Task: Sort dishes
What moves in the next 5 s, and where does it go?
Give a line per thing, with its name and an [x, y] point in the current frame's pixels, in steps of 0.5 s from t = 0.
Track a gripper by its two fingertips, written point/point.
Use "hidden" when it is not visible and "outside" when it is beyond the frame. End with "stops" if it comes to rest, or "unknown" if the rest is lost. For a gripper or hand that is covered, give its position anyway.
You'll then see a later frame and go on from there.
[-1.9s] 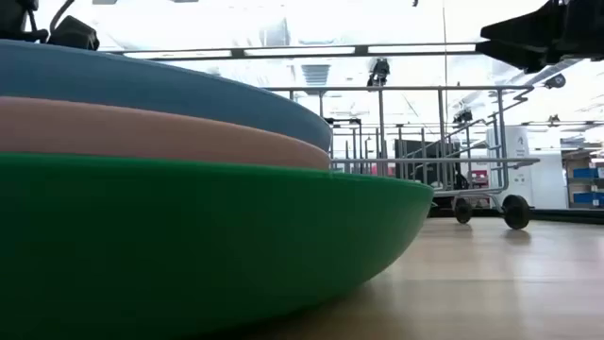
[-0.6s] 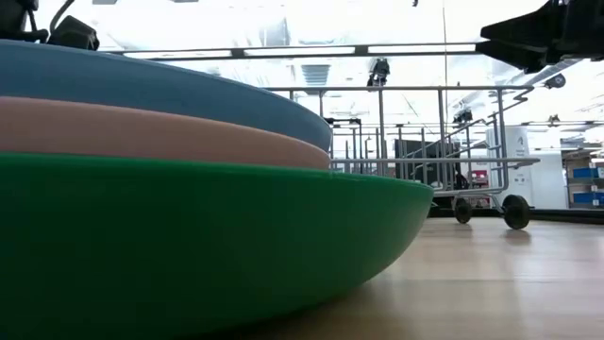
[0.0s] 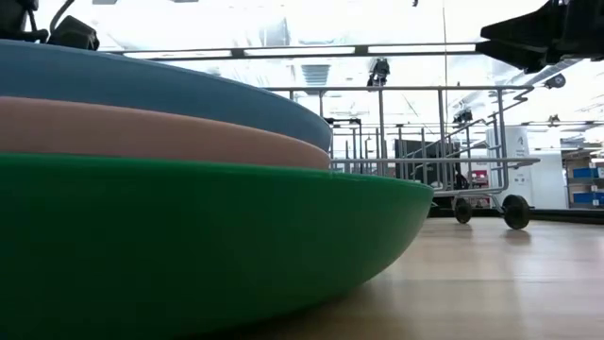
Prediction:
robot's left gripper: [156, 101]/[157, 94] [156, 101]/[157, 94] [156, 101]/[157, 94] [156, 101]/[157, 94] [156, 101]/[157, 94] [156, 101]/[157, 94] [156, 44]/[150, 29] outside outside outside outside
robot's right gripper: [481, 34]/[476, 47] [481, 34]/[476, 47] [481, 34]/[476, 48] [481, 34]/[476, 48] [481, 34]/[476, 48] [481, 34]/[476, 47] [482, 31]/[475, 48] outside/[485, 8] outside outside outside

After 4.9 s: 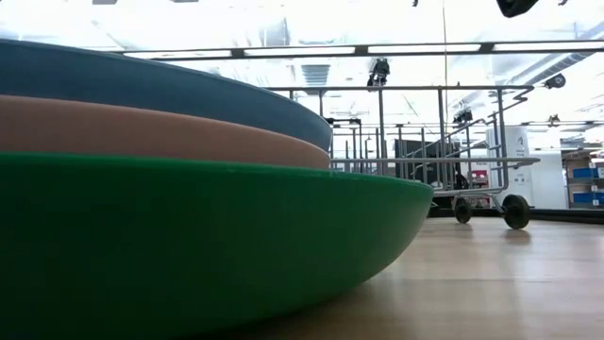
robot's left gripper: outside outside outside outside outside outside outside outside [12, 65]/[12, 65] [4, 88]/[4, 88] outside
robot's right gripper: outside outside outside outside outside outside/[410, 19] [393, 41]/[394, 43] [380, 129]/[380, 129] [359, 135]/[359, 135] [335, 150]/[335, 150] [329, 147]/[329, 147]

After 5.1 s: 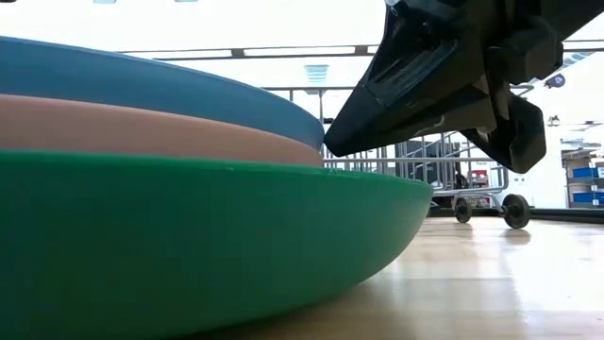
blue plate: [136, 107] [136, 107] [136, 107] [136, 107] [135, 93] [130, 71] [131, 73] [137, 93] [146, 130] [138, 109] [131, 95]
pink plate: [137, 150] [137, 150] [137, 150] [137, 150] [135, 139] [123, 120] [119, 110] [125, 110] [139, 137] [139, 139] [135, 141]
robot's left gripper: outside outside [5, 146]/[3, 125] [6, 157]/[5, 137] [5, 149]/[4, 141] [8, 144]/[8, 144] [39, 123]/[39, 123] [79, 95]/[79, 95] [94, 61]/[94, 61] outside outside
robot's right gripper: [329, 149]/[329, 149] [328, 154]/[328, 154] [328, 154]/[328, 154] [328, 154]/[328, 154] [327, 153]/[327, 153] [327, 153]/[327, 153] [329, 154]/[329, 154] [332, 154]/[332, 154] [354, 146]/[354, 146] [369, 69]/[369, 69] [364, 59]/[364, 59]

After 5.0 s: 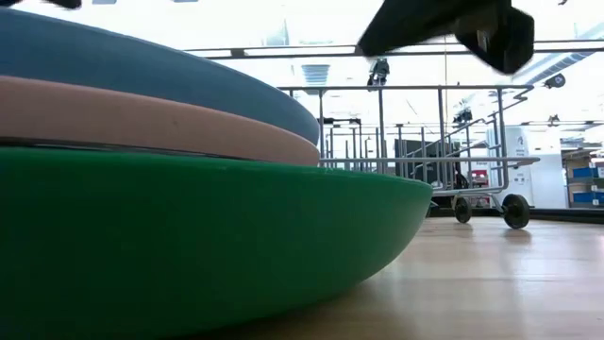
blue plate: [131, 95] [131, 95] [131, 95] [131, 95] [131, 95] [131, 95] [131, 95] [129, 99] [125, 102] [120, 104] [116, 106]
robot's left gripper: outside [10, 87]/[7, 72] [11, 126]/[9, 107] [20, 126]/[21, 104] [21, 129]/[22, 109] [20, 138]/[21, 119] [19, 138]/[20, 118] [21, 138]/[21, 118] [32, 133]/[33, 112] [54, 110]/[56, 85] [53, 60]/[48, 30]
robot's right gripper: [364, 59]/[364, 59] [340, 102]/[340, 102] [338, 106]/[338, 106] [349, 114]/[349, 114] [353, 129]/[353, 129] [325, 132]/[325, 132] [328, 122]/[328, 122] [319, 156]/[319, 156] [300, 140]/[300, 140] [302, 141]/[302, 141] [296, 137]/[296, 137]

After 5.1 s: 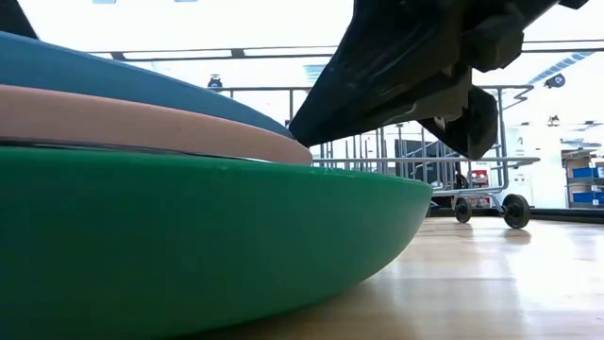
blue plate: [115, 107] [110, 107] [106, 107] [104, 107] [104, 107] [105, 104] [106, 102] [117, 101] [129, 100] stops
robot's left gripper: [35, 61]/[31, 35] outside outside outside outside outside outside [7, 43]/[5, 37] outside outside outside
robot's right gripper: [296, 137]/[296, 137] [291, 153]/[291, 153] [282, 151]/[282, 151] [282, 151]/[282, 151] [282, 151]/[282, 151] [282, 151]/[282, 151] [282, 148]/[282, 148] [283, 119]/[283, 119] [294, 104]/[294, 104] [345, 106]/[345, 106] [325, 127]/[325, 127]

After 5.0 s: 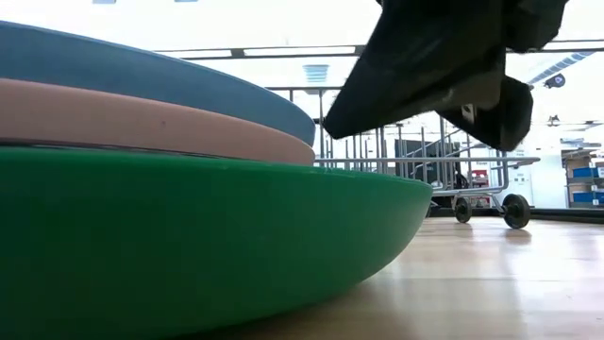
blue plate: [129, 100] [125, 101] [123, 102] [126, 100] [130, 98] [123, 89] [118, 86] [115, 92] [111, 90] stops
pink plate: [133, 142] [131, 142] [131, 143] [133, 142] [135, 142] [129, 141] [121, 149] [114, 152] [110, 154] [107, 156] [105, 157]
large green plate: [187, 236] [187, 236] [187, 236] [187, 236] [187, 236] [187, 236] [180, 236] [174, 235] stops
robot's left gripper: outside outside outside outside outside outside outside outside outside outside [0, 136]/[1, 134]
robot's right gripper: [325, 127]/[325, 127] [318, 127]/[318, 127] [296, 123]/[296, 123] [312, 113]/[312, 113] [331, 137]/[331, 137] [300, 138]/[300, 138] [285, 158]/[285, 158] [270, 150]/[270, 150] [268, 149]/[268, 149] [260, 139]/[260, 139] [258, 141]/[258, 141]

